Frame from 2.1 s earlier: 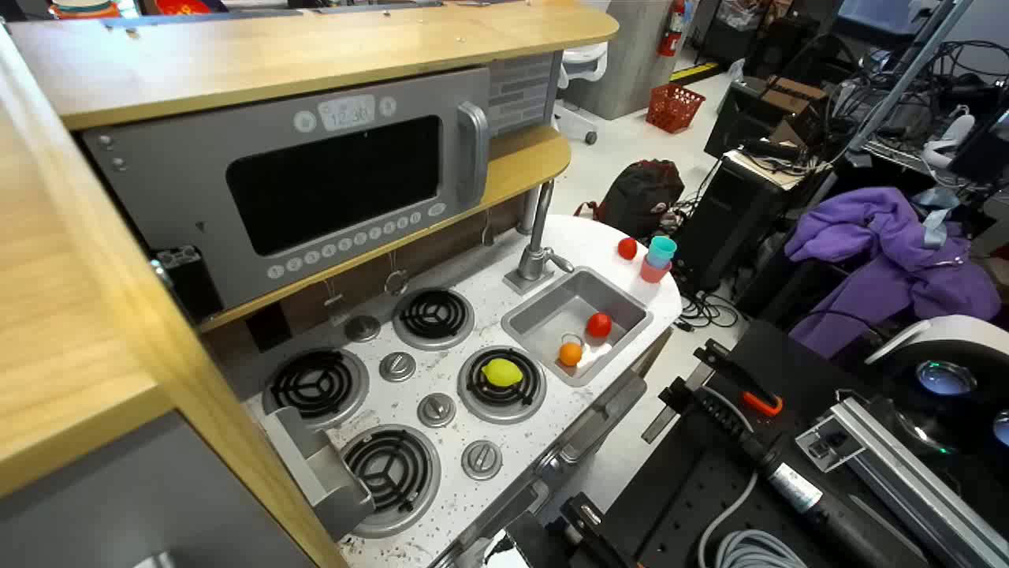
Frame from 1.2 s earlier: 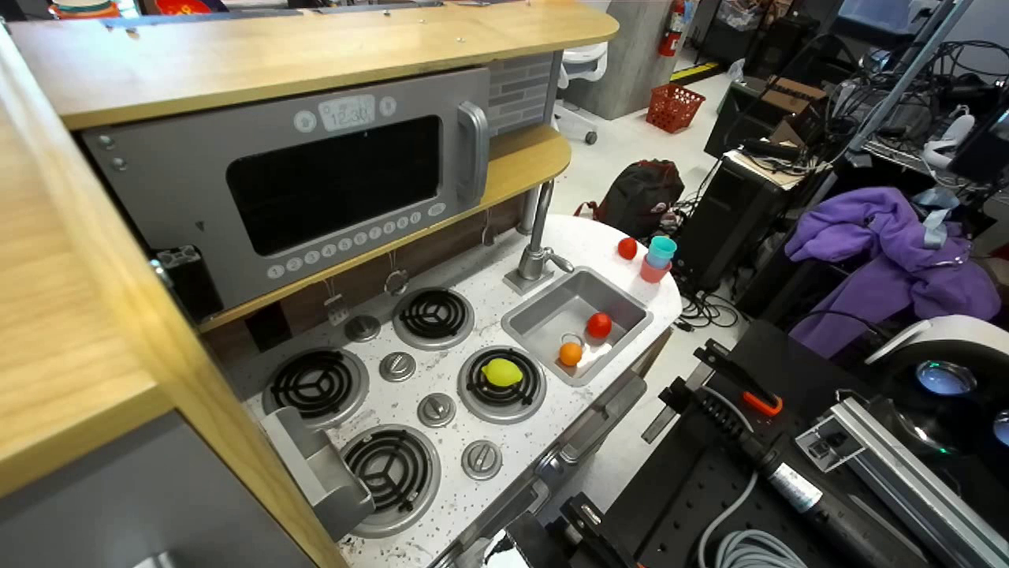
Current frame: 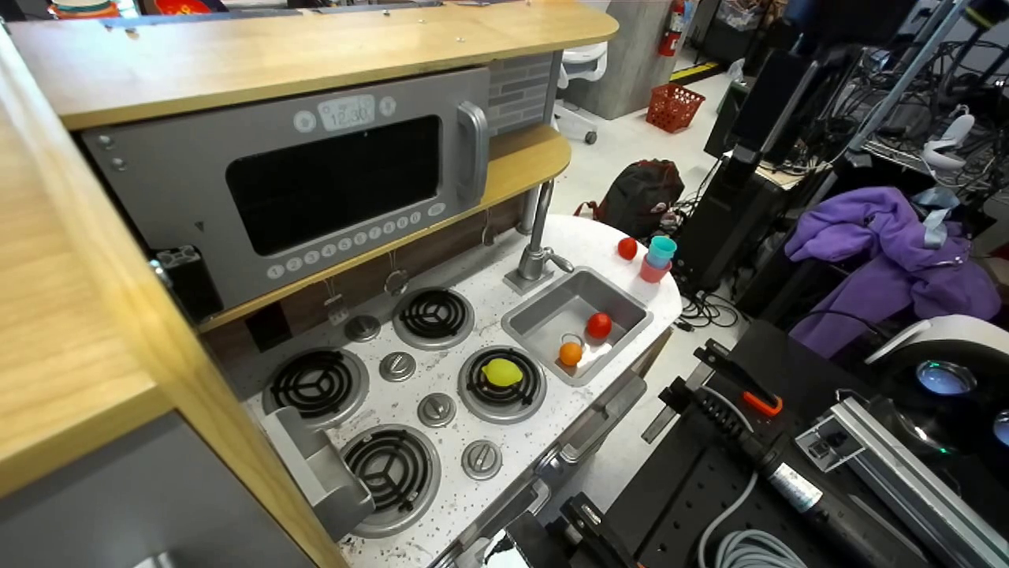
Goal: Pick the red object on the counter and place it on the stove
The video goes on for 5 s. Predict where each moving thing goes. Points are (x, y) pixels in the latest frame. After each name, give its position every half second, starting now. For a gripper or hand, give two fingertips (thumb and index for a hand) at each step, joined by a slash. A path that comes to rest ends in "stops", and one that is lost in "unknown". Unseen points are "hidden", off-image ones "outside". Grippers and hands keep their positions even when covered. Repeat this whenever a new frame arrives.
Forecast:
operator's hand: outside outside outside (968, 227)/(946, 241) (933, 241)/(909, 254) (915, 260)/(889, 273) (917, 267)/(890, 278) (922, 272)/(894, 283) (921, 273)/(891, 284) (924, 273)/(893, 284) (940, 271)/(910, 284)
gripper: (772, 160)/(735, 183) (740, 165)/(704, 187) (734, 177)/(703, 195) (709, 191)/(678, 205) (681, 198)/(651, 212) (652, 217)/(621, 229) (639, 229)/(606, 240) (638, 241)/(605, 253) (643, 243)/(608, 254) (634, 249)/(614, 255) (628, 248)/(612, 255)

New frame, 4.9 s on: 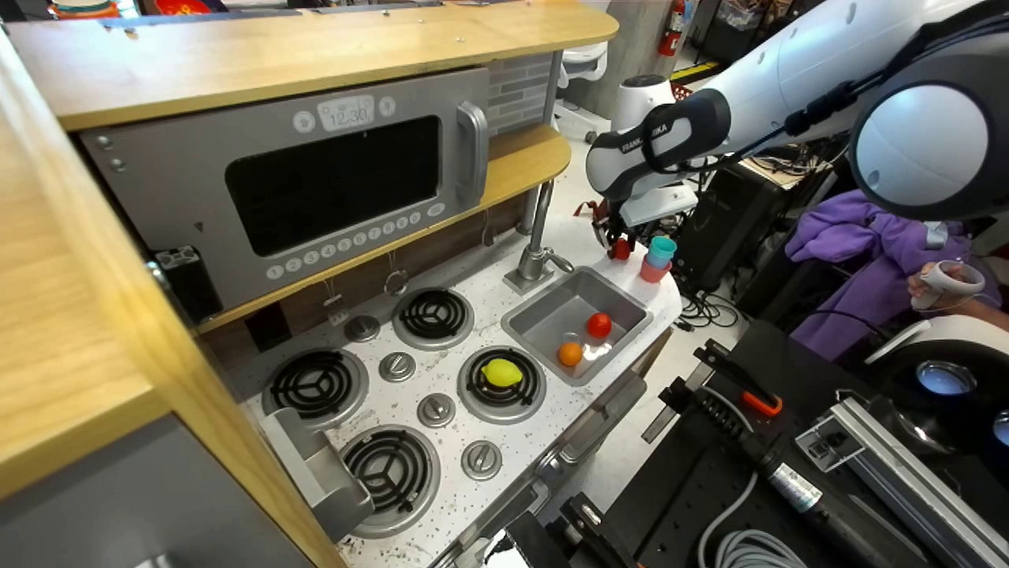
red toy fruit: (621, 248) (633, 228) (645, 207) (648, 203) (630, 248) (585, 298) (514, 331) (456, 354) (434, 409) (424, 435) (391, 447)
gripper: (630, 249)/(613, 255) (619, 229)/(602, 237) (657, 204)/(639, 211) (651, 197)/(635, 205) (633, 245)/(619, 256) (598, 291)/(587, 311) (519, 318)/(513, 348) (459, 337)/(464, 367) (434, 391)/(447, 420) (422, 418)/(439, 445) (388, 427)/(410, 450)

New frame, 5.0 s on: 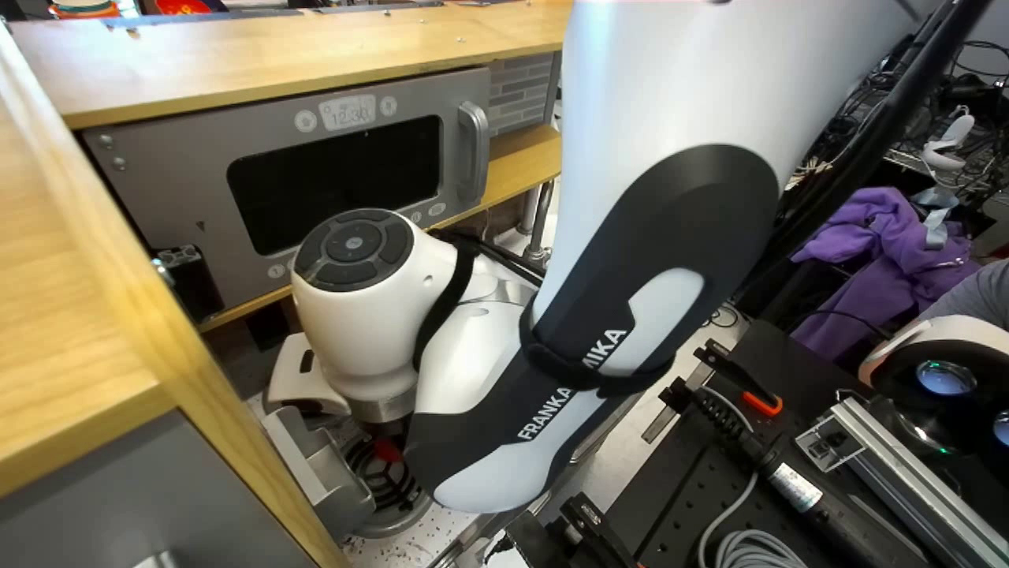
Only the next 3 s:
gripper: (388, 427)/(410, 450) (381, 438)/(405, 460) (386, 442)/(425, 477) (401, 408)/(441, 458) (464, 367)/(484, 424) (540, 321)/(540, 376) (628, 266)/(608, 304)

